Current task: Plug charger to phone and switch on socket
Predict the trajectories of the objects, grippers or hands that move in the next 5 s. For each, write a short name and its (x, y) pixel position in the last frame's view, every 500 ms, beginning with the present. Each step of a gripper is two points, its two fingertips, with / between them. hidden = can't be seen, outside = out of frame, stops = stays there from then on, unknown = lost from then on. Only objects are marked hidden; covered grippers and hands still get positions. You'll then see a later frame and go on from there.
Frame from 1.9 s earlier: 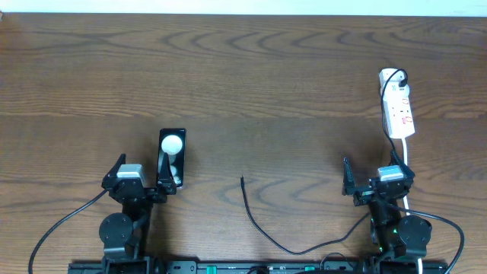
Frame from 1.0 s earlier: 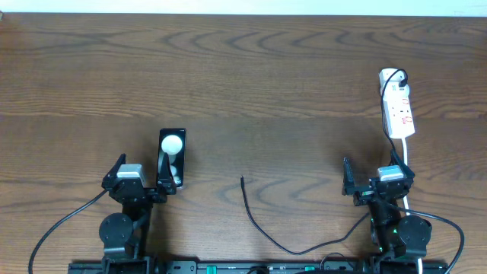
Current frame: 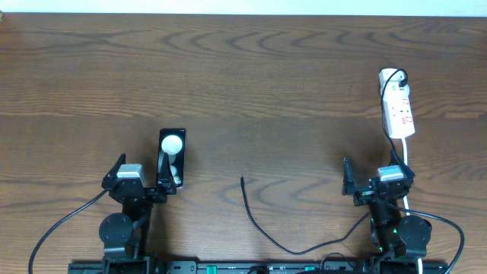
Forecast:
robot's left gripper: (127, 156)/(167, 156) (127, 156)/(167, 156) (127, 156)/(167, 156) (127, 156)/(167, 156) (127, 156)/(167, 156) (125, 153)/(165, 154) (120, 131)/(161, 130) (122, 115)/(162, 110) (131, 123)/(169, 118) (137, 144)/(174, 139) (146, 143)/(182, 141)

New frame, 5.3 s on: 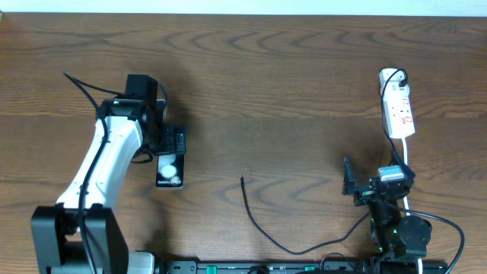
robot's left gripper: (145, 151)/(181, 148) (153, 157)/(187, 155) (155, 153)/(188, 151) (155, 157)/(189, 155) stops

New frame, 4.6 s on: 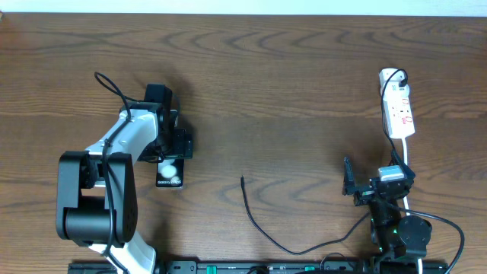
black smartphone: (171, 158) (171, 158) (171, 158) (170, 158) (170, 158) (170, 158) (170, 160) (177, 155) (192, 146) (210, 134) (228, 121)
robot's left gripper: (156, 157)/(188, 156) (158, 157)/(186, 156) (159, 157)/(185, 156) (159, 157)/(184, 156) (160, 157)/(183, 156) (160, 157)/(183, 156) (160, 158)/(183, 157) (159, 152)/(183, 151) (185, 148)/(206, 145) (215, 141)/(229, 134) (233, 123)/(237, 110)

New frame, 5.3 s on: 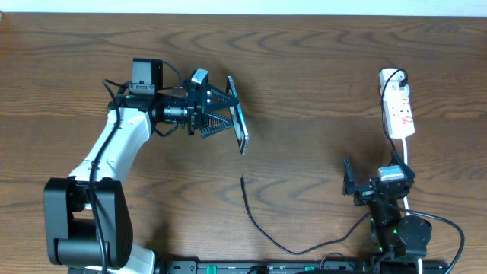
black smartphone: (237, 115) (229, 106) (218, 98) (217, 96) (217, 96) (217, 96) (217, 96) (217, 96) (217, 96) (217, 96) (223, 97)
robot's left gripper: (235, 120)/(237, 103) (232, 114)/(233, 89) (215, 108)/(213, 80) (215, 107)/(212, 78) (215, 107)/(212, 78) (215, 107)/(212, 78) (215, 107)/(212, 78) (215, 107)/(212, 78) (215, 107)/(212, 78) (215, 106)/(212, 77) (220, 107)/(218, 79)
robot's right gripper: (346, 159)/(389, 152) (346, 159)/(389, 152) (346, 159)/(389, 152) (346, 159)/(389, 152) (346, 159)/(389, 152) (346, 159)/(389, 152) (346, 159)/(389, 152) (346, 159)/(389, 152) (346, 159)/(389, 152) (347, 153)/(383, 146) (331, 130)/(358, 127)

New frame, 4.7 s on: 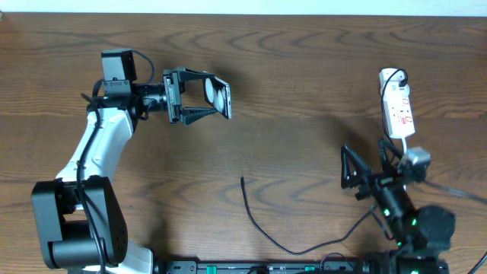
black smartphone: (218, 96) (227, 97) (231, 98) (241, 101) (251, 105) (267, 112) (275, 116) (278, 118) (281, 120) stops
robot's left gripper: (216, 106)/(214, 78) (225, 108)/(224, 80) (227, 108)/(227, 81) (237, 112)/(239, 84) (247, 115)/(250, 89) (263, 125)/(269, 100) (268, 128)/(276, 104) (268, 128)/(276, 103) (274, 133)/(283, 108) (275, 133)/(284, 108) (277, 134)/(289, 102)
robot's right gripper: (343, 145)/(376, 139) (317, 125)/(338, 123) (284, 135)/(299, 126) (272, 138)/(289, 124) (272, 137)/(290, 121) (273, 134)/(292, 119) (272, 129)/(291, 120) (272, 127)/(285, 123) (275, 126)/(284, 123) (282, 123)/(284, 122) (282, 124)/(282, 124)

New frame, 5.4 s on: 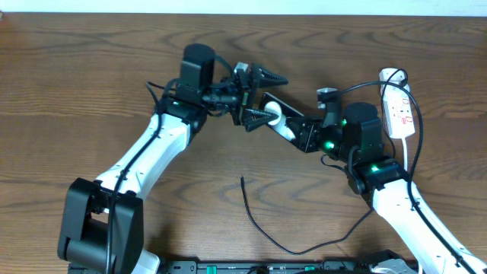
black smartphone: (285, 120) (302, 99) (295, 77) (279, 78) (272, 82) (271, 83) (273, 82) (270, 80) (225, 68) (177, 71) (154, 78)
robot's left gripper: (278, 113)/(286, 81) (252, 90)/(255, 60) (243, 68)/(245, 42) (251, 65)/(255, 39) (266, 67)/(272, 43) (270, 61)/(275, 47) (271, 55)/(272, 54) (268, 53)/(268, 52) (222, 40)/(222, 39) (159, 42)/(159, 41) (156, 52)/(156, 51)
robot's right gripper: (289, 120)/(289, 120) (309, 95)/(309, 95) (301, 80)/(301, 80) (285, 83)/(285, 83) (280, 84)/(280, 84) (280, 84)/(280, 84) (279, 83)/(279, 84) (285, 67)/(275, 97) (281, 75)/(278, 103) (266, 105)/(286, 120) (239, 167)/(272, 161)

